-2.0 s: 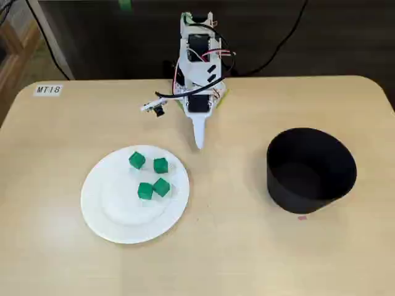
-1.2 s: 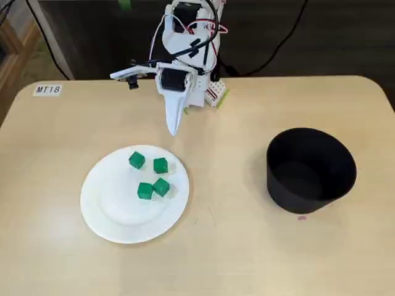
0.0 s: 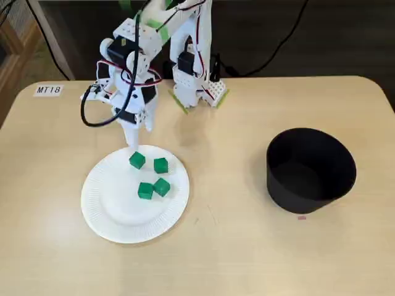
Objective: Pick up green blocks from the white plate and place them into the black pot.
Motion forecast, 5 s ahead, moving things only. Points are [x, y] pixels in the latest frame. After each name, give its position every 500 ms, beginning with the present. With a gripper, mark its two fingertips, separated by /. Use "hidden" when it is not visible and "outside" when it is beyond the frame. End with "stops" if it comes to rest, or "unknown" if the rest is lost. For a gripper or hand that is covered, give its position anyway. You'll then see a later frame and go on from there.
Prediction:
green block: [137, 160] [137, 160] [137, 161] [133, 165] [163, 165] [234, 161] [279, 173] [299, 174] [296, 171] stops
gripper: [148, 132]/[136, 149] [146, 143]/[130, 164] [143, 150]/[129, 168] [138, 162]/[132, 168] [130, 172]/[122, 174] [310, 136]/[314, 134] [318, 148]/[326, 147] [272, 160]/[273, 160] [171, 147]/[171, 147] [154, 137]/[154, 137] [145, 158]/[139, 173]

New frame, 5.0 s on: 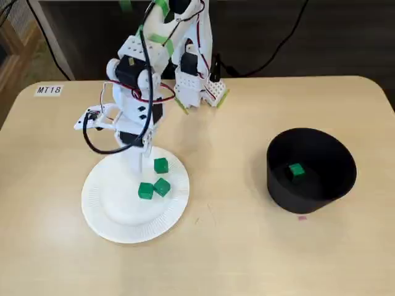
green block: [145, 191] [145, 191] [145, 191] [145, 192] [143, 174] [334, 131] [319, 154] [314, 170] [317, 175] stops
gripper: [145, 158]/[139, 173] [148, 173]/[139, 190] [149, 182]/[141, 196] [146, 191]/[142, 198] [155, 174]/[150, 177] [334, 139]/[341, 136] [319, 153]/[327, 152] [297, 153]/[300, 154] [195, 135]/[195, 135] [177, 151]/[177, 151] [174, 162]/[161, 179]

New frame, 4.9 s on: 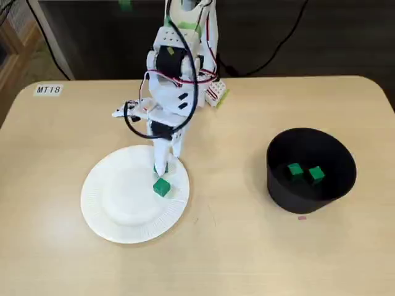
green block: [161, 187] [161, 187] [161, 188] [159, 189] [159, 189] [159, 189] [159, 189] [223, 174] [297, 159] [305, 190] [317, 192]
gripper: [174, 159]/[161, 175] [172, 168]/[160, 184] [166, 176]/[159, 184] [161, 178]/[147, 194] [164, 177]/[146, 196] [167, 185]/[150, 201] [159, 189]/[152, 195] [148, 197]/[141, 201] [302, 165]/[307, 164] [299, 163]/[321, 165] [229, 163]/[229, 163]

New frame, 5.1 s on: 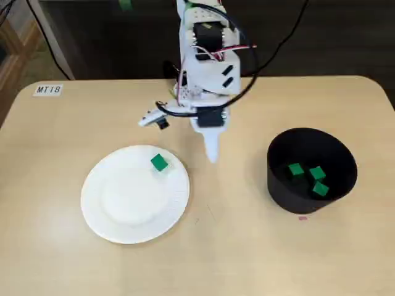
green block: [159, 162] [159, 162] [159, 162] [159, 162] [160, 162] [160, 164] [161, 175] [242, 153] [323, 132] [299, 181] [290, 194]
gripper: [203, 161]/[203, 161] [177, 138]/[177, 138] [167, 136]/[151, 151] [164, 138]/[148, 157] [166, 142]/[152, 160] [162, 153]/[156, 159] [139, 171]/[132, 178] [221, 157]/[217, 162] [311, 139]/[316, 140] [292, 149]/[315, 152] [226, 130]/[226, 130]

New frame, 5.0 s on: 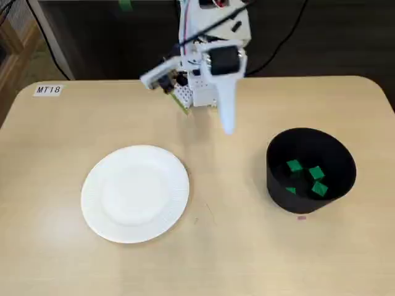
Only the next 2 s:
gripper: [226, 130]/[226, 130] [203, 142]/[203, 142] [206, 150]/[206, 150] stops

